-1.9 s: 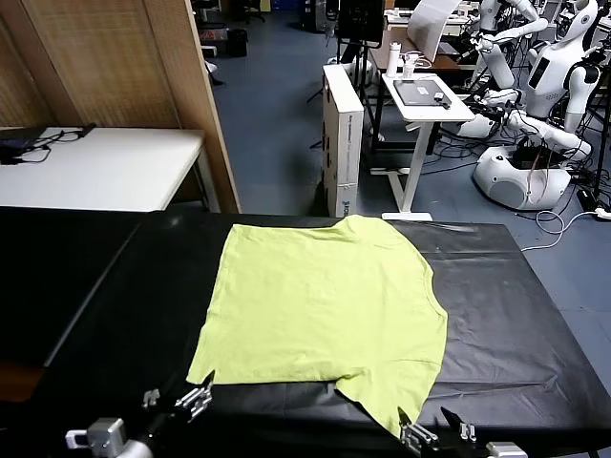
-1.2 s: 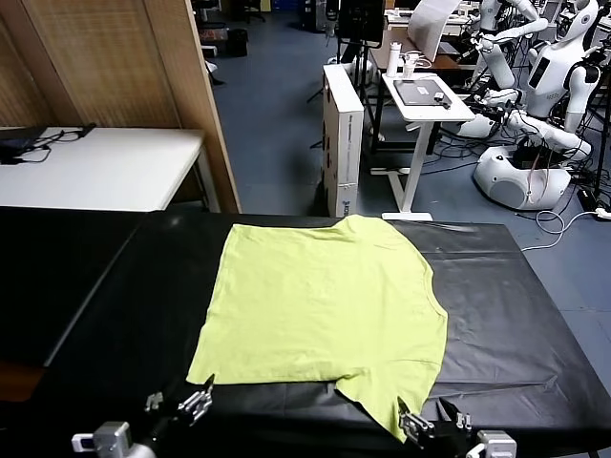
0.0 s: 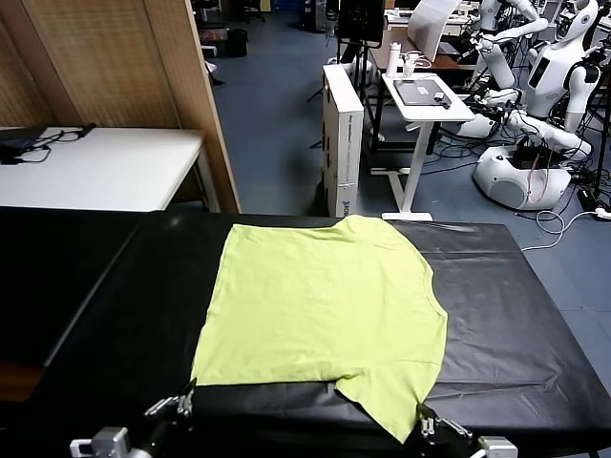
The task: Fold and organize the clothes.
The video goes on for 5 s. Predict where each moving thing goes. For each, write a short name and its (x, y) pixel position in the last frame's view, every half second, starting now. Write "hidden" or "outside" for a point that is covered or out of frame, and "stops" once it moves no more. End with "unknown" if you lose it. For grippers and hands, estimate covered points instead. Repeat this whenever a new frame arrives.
lime green T-shirt: (327, 312) (325, 330) (325, 315) (327, 295) (326, 290) (326, 289) (326, 289) (326, 289) (326, 289) (325, 290) (318, 302)
robot's left gripper: (192, 385) (176, 397) (183, 360) (190, 320) (195, 311) (198, 308) (197, 314) (196, 331) (197, 337) (200, 338) (183, 345)
robot's right gripper: (429, 412) (431, 416) (426, 362) (423, 322) (416, 305) (413, 306) (423, 322) (431, 349) (431, 352) (434, 352) (441, 370)

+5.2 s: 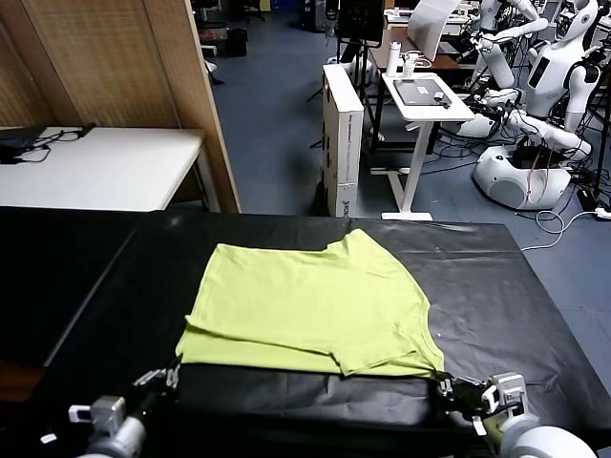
lime green T-shirt: (314, 310) (308, 321) stops
robot's left gripper: (179, 360) (169, 381) (154, 371) (178, 302) (195, 267) (195, 252) (203, 255) (206, 260) (210, 259) (211, 259) (199, 259)
robot's right gripper: (442, 374) (435, 387) (436, 353) (408, 278) (387, 253) (385, 249) (383, 252) (380, 254) (380, 256) (377, 244) (388, 247)

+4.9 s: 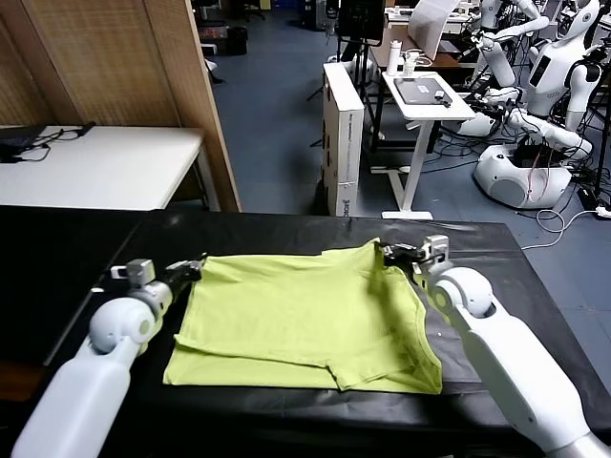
lime green T-shirt: (306, 322) (305, 328) (304, 343) stops
robot's left gripper: (204, 258) (185, 272) (193, 299) (190, 325) (179, 339) (165, 323) (182, 307) (190, 306) (198, 309) (197, 308) (191, 311)
robot's right gripper: (385, 244) (399, 258) (411, 313) (411, 341) (410, 333) (415, 300) (417, 297) (411, 301) (410, 304) (411, 300) (412, 296)

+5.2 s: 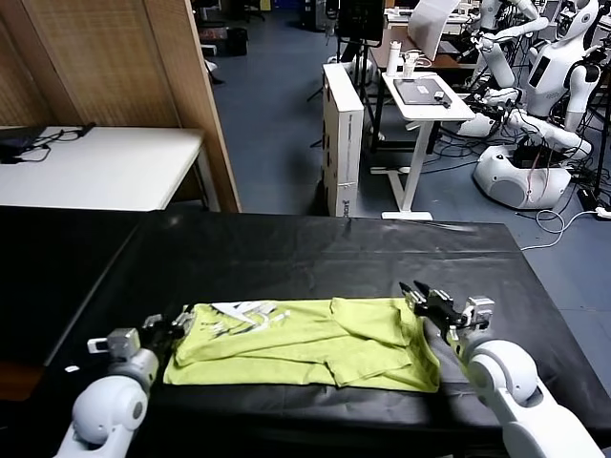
lime green T-shirt: (304, 343) (304, 343) (304, 343) (304, 343) (304, 343) (304, 343) (294, 343) (244, 342) (268, 341) (289, 342) (296, 343)
robot's left gripper: (184, 307) (163, 324) (175, 335) (175, 347) (188, 350) (191, 350) (189, 346) (127, 327) (196, 326) (288, 339) (318, 337)
robot's right gripper: (414, 284) (428, 270) (437, 290) (438, 295) (433, 295) (430, 295) (428, 296) (426, 294) (437, 303) (448, 316) (441, 319)

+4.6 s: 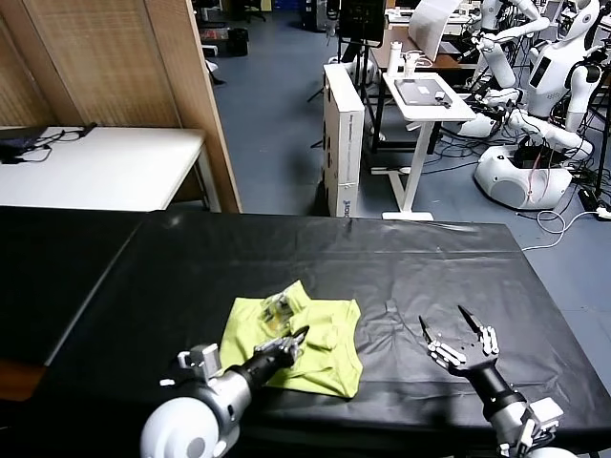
lime green T-shirt: (292, 343) (297, 343) (296, 345) (295, 345) (295, 345) (295, 345) (295, 345) (295, 345) (296, 345) (297, 344) (273, 338)
robot's left gripper: (297, 336) (321, 337) (330, 345) (336, 336) (251, 310) (232, 315) (223, 320) (231, 334) (239, 336) (243, 336) (168, 322)
robot's right gripper: (447, 317) (440, 320) (435, 321) (416, 320) (387, 314) (369, 310) (378, 292) (402, 289) (402, 290) (399, 292) (398, 294)

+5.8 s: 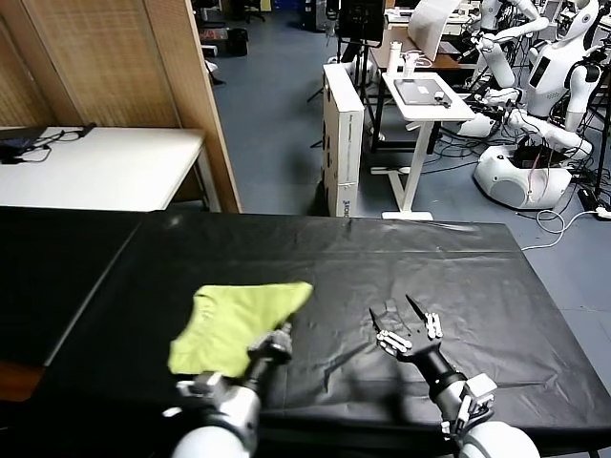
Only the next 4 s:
lime green T-shirt: (235, 328) (246, 332) (258, 336) (276, 335) (305, 329) stops
robot's left gripper: (253, 310) (320, 331) (278, 304) (248, 302) (227, 301) (211, 324) (187, 379) (182, 404) (186, 410)
robot's right gripper: (396, 308) (383, 321) (349, 341) (334, 340) (368, 315) (415, 303) (452, 334) (454, 374) (447, 397)

